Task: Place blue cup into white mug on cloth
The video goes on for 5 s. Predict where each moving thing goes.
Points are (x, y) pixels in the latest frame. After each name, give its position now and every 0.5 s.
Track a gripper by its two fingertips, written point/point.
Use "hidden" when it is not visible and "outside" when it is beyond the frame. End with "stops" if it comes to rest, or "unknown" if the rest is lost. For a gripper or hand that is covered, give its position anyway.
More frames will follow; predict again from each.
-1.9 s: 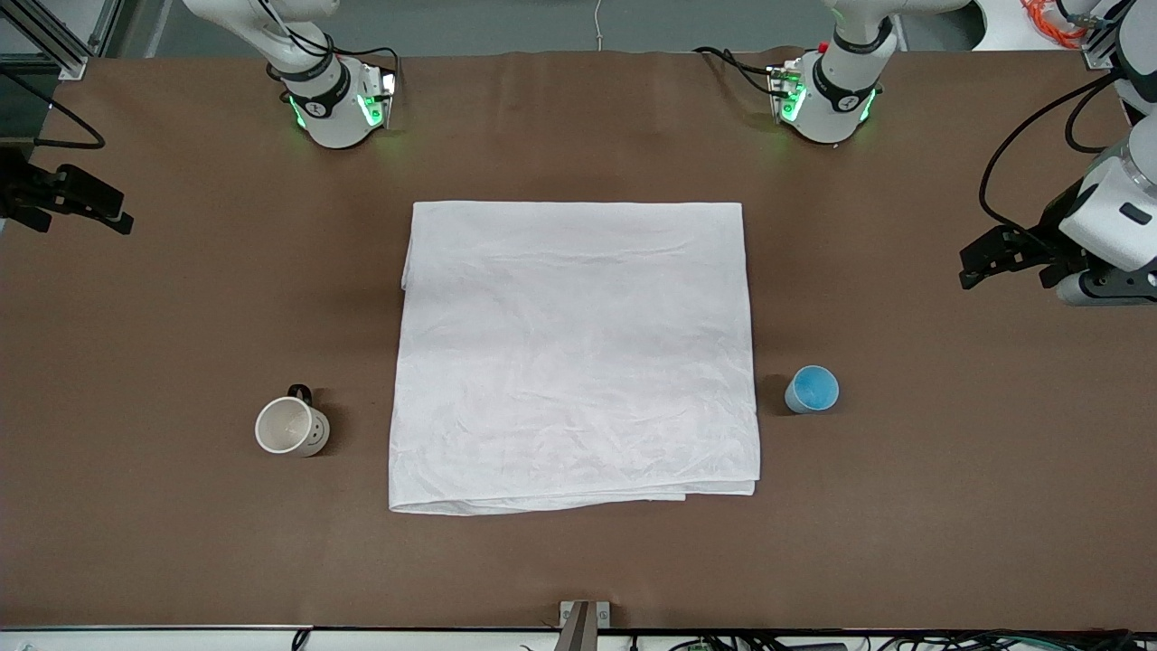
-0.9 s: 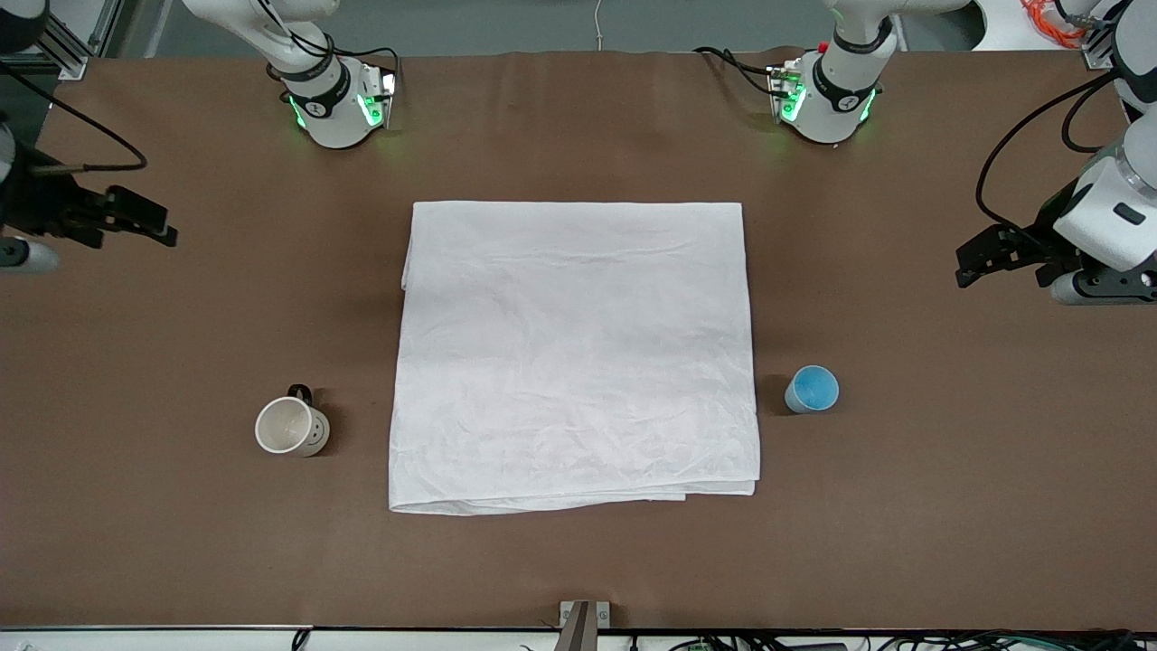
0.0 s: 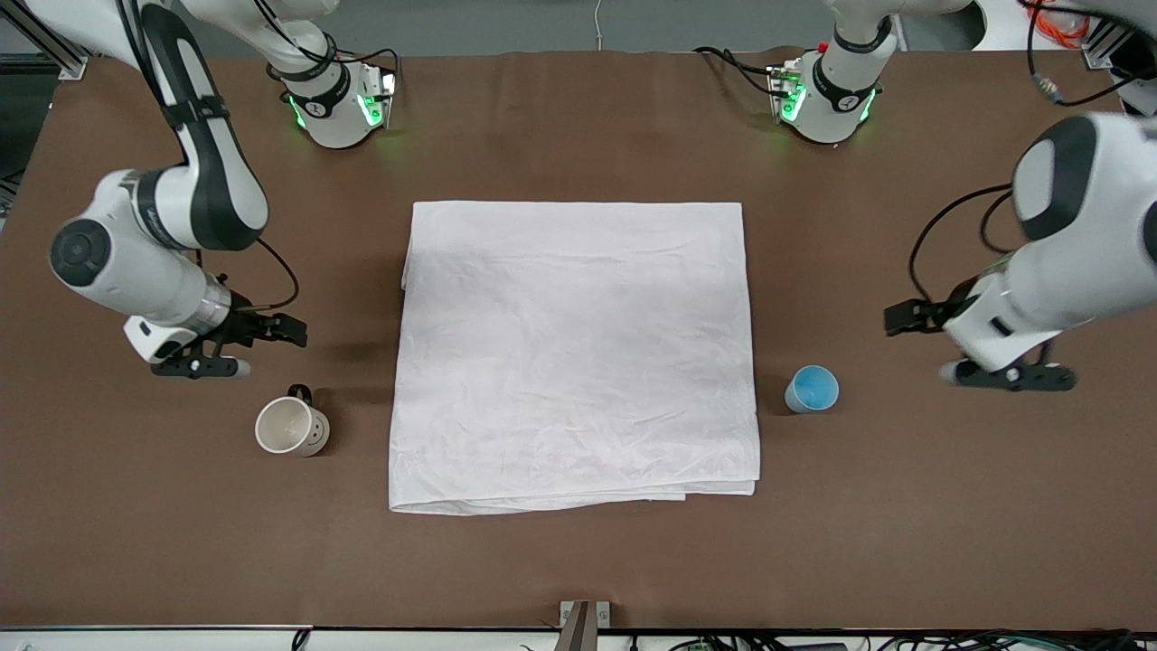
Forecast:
white mug: (291, 425) (291, 425) (291, 425) (291, 425) (293, 427) (291, 430) (289, 433) (287, 436) (402, 398) (523, 357) (578, 344)
robot's left gripper: (889, 331)/(954, 334) (778, 371)/(832, 380) (769, 385)/(820, 388) (762, 387)/(814, 389) (763, 387)/(810, 387) (770, 387)/(802, 387) (782, 387)/(789, 387) (787, 393)/(790, 393) (800, 397)/(802, 397) (806, 404)/(808, 404) (789, 398)/(791, 398)
robot's right gripper: (251, 341)/(301, 341) (292, 368)/(338, 366) (281, 381)/(329, 378) (271, 398)/(320, 398) (272, 409)/(320, 409) (292, 404)/(315, 404) (300, 404)/(305, 404) (294, 409)/(299, 409) (406, 381)/(411, 382) (533, 329)/(538, 329) (571, 316)/(584, 316)

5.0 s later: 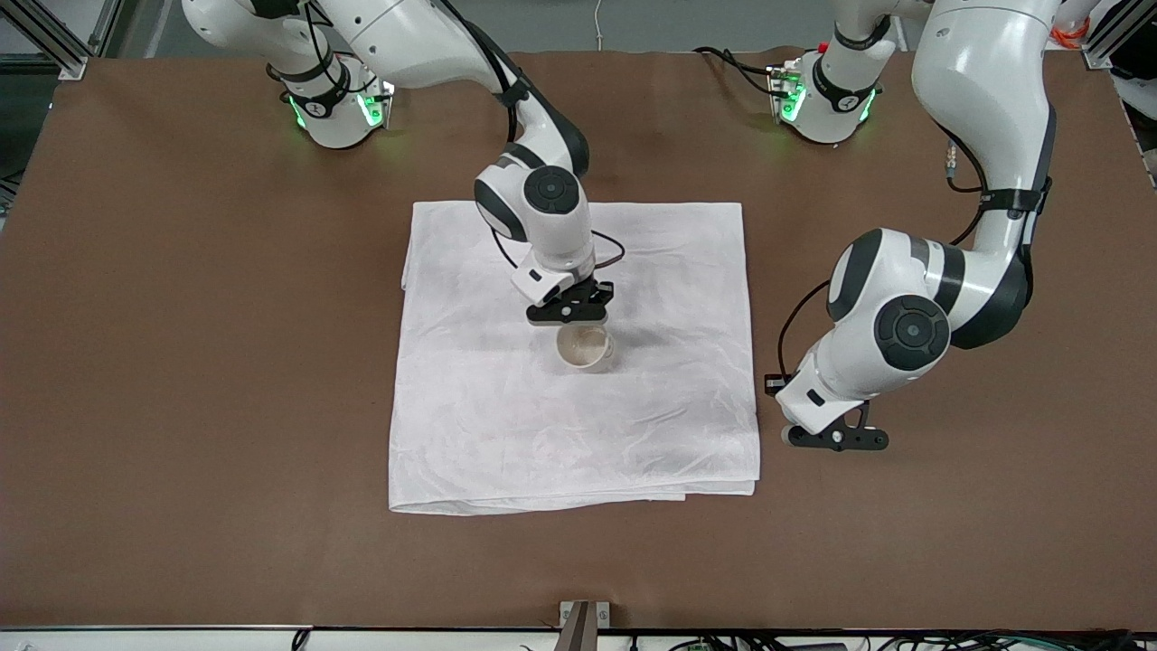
blue cup: hidden hidden (775, 393) (709, 371) (660, 354) (610, 337) (597, 334) stops
robot's left gripper: (789, 397)/(791, 398) (788, 399)/(791, 399) (750, 388)/(753, 389) (660, 363)/(662, 364) (584, 322)/(585, 323) (582, 322)/(583, 323) (580, 321)/(581, 322) (584, 325)/(586, 326) (575, 318)/(586, 325) (580, 336)/(607, 351) (741, 379)/(795, 389)
robot's right gripper: (571, 315)/(587, 315) (558, 303)/(603, 302) (521, 301)/(574, 305) (327, 290)/(390, 300) (115, 255)/(183, 261) (71, 241)/(144, 247) (64, 217)/(141, 221) (44, 212)/(123, 210) (49, 214)/(128, 211) stops

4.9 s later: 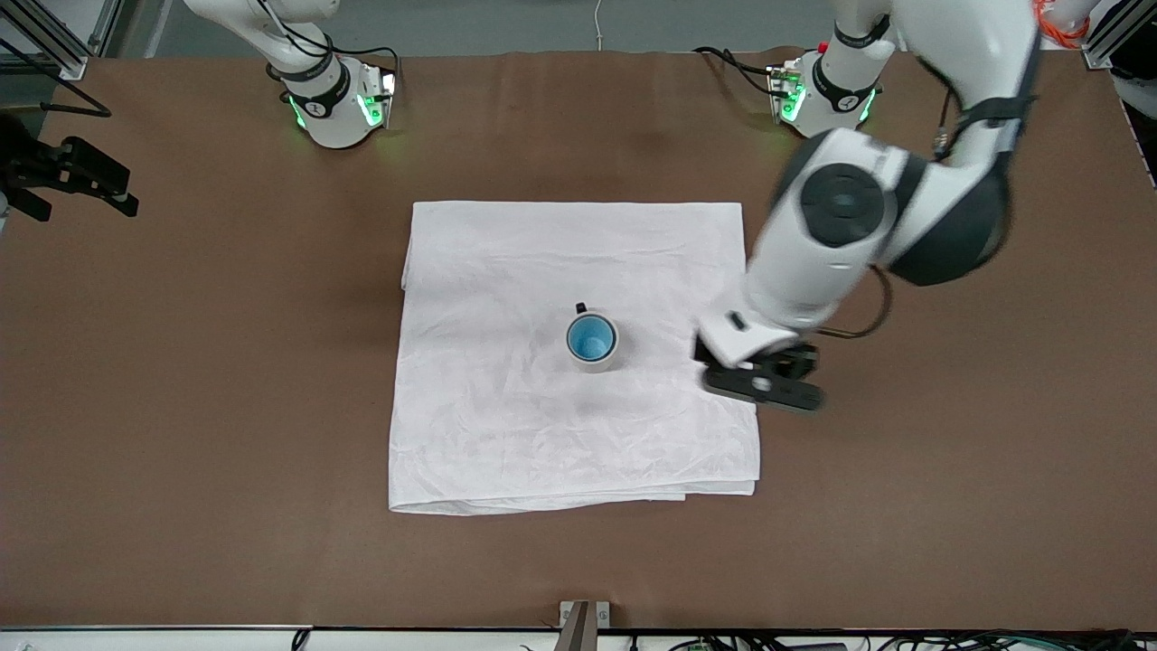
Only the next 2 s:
robot's left gripper: (716, 373)/(765, 384) (867, 385)/(937, 384) (1031, 340)/(1108, 334) (1045, 304)/(1119, 296) (1024, 287)/(1096, 280)

